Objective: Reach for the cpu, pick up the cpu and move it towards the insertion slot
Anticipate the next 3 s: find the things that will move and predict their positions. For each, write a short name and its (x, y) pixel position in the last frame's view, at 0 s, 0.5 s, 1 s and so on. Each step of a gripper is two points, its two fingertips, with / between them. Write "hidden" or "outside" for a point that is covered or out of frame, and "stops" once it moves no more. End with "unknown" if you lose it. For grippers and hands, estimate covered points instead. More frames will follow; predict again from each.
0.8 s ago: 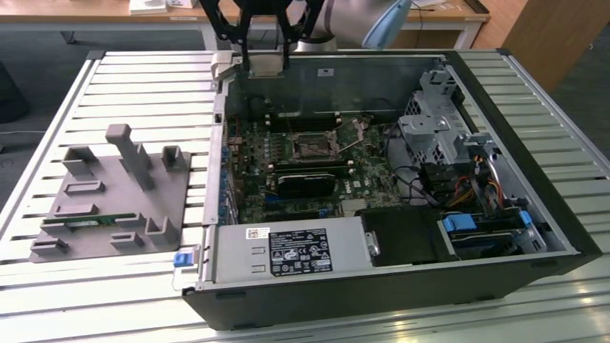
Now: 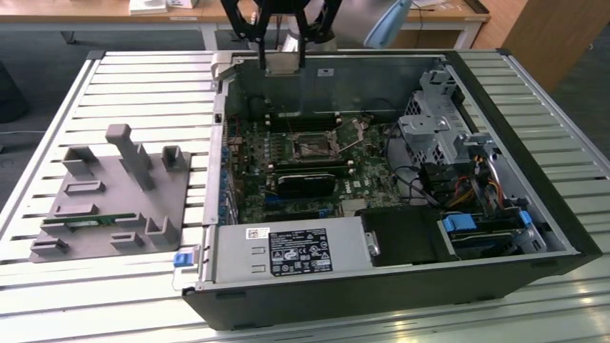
silver square CPU: (282, 63) (292, 61) (300, 59) (305, 55) (310, 51) (316, 48) (321, 45)
black robot gripper: (263, 68)/(302, 67) (273, 66)/(312, 65) (282, 63)/(320, 62) (287, 60)/(325, 58) (292, 56)/(329, 54) (298, 52)/(335, 51) (304, 49)/(340, 48)

